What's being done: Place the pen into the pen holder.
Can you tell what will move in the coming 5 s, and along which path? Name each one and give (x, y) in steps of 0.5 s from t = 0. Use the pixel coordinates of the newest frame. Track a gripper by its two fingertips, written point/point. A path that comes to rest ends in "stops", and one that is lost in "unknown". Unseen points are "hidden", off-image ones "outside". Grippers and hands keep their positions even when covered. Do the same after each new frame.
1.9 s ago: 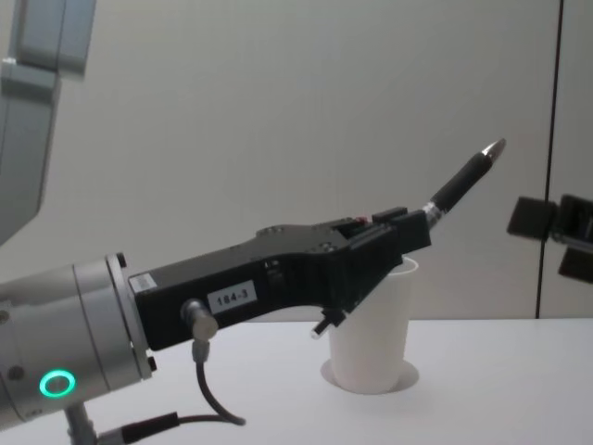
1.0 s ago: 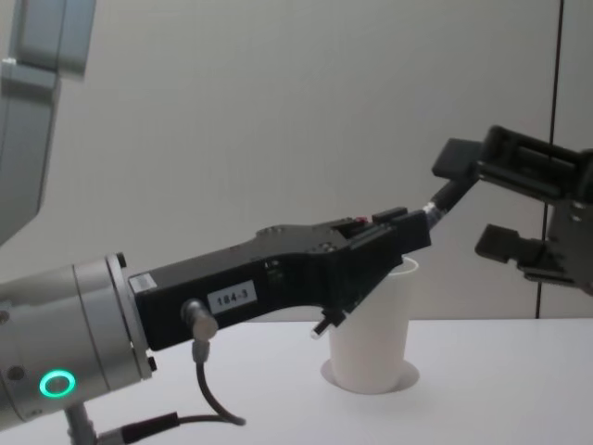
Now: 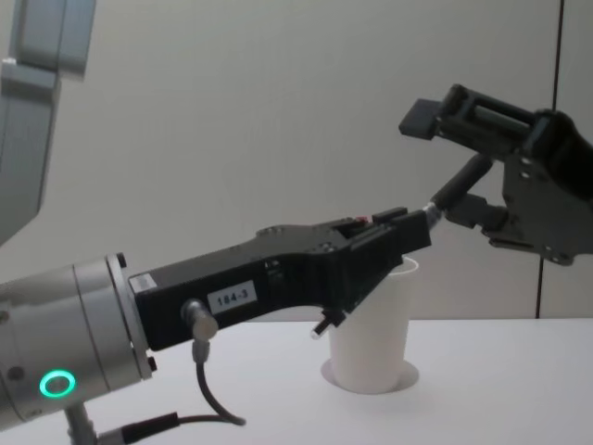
left gripper: (423, 229)/(405, 222) (423, 229)/(405, 222) (423, 229)/(405, 222) (423, 229)/(405, 222) (423, 229)/(405, 222) (423, 229)/(405, 222) (423, 229)/(405, 222) (423, 229)/(405, 223) (428, 229)/(403, 223) (450, 232)/(392, 220) (464, 235)/(378, 220)
right gripper: (407, 121)/(448, 208) (424, 111)/(466, 201) (436, 105)/(475, 198) (431, 105)/(471, 198) (420, 112)/(460, 201) (415, 125)/(450, 203) (421, 144)/(442, 193) (428, 155)/(438, 185) (431, 159)/(438, 183) (431, 159)/(438, 183) (441, 155)/(449, 178)

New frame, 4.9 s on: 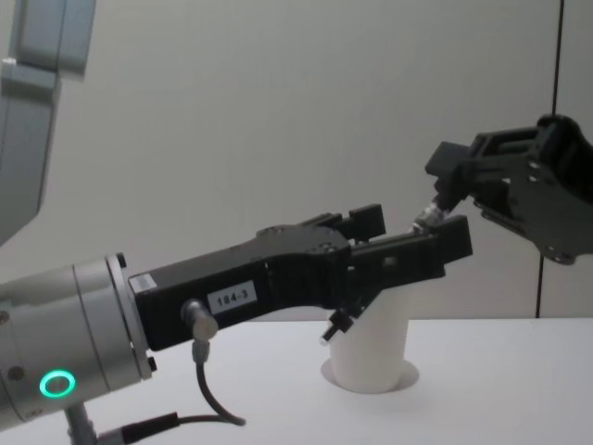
black and silver pen: (412, 240) (461, 215) (510, 190) (525, 161) (488, 124) (455, 111) (429, 134) (404, 168) (385, 206) hidden hidden
right gripper: (432, 159)/(439, 183) (479, 137)/(487, 160) (527, 115)/(535, 137) (536, 90)/(547, 108) (490, 59)/(505, 71) (450, 52)/(465, 61) (419, 80)/(431, 91) (389, 117)/(398, 129) (365, 160)/(380, 169) (345, 181)/(390, 172) (332, 183)/(405, 172)

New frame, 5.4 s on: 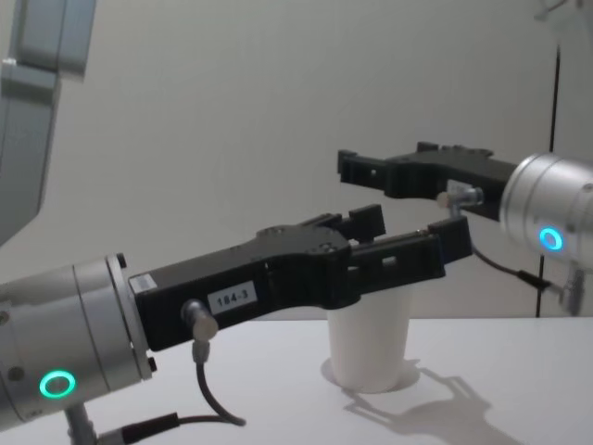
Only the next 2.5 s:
left gripper: (464, 235)/(378, 220) (461, 237)/(375, 221) (439, 246)/(357, 227) (400, 252)/(315, 229) (360, 245)/(274, 218) (319, 239)/(233, 208)
right gripper: (342, 164)/(422, 154) (388, 158)/(471, 150) (437, 195)/(521, 184) (499, 239)/(585, 226) (504, 242)/(588, 229) (509, 245)/(591, 231)

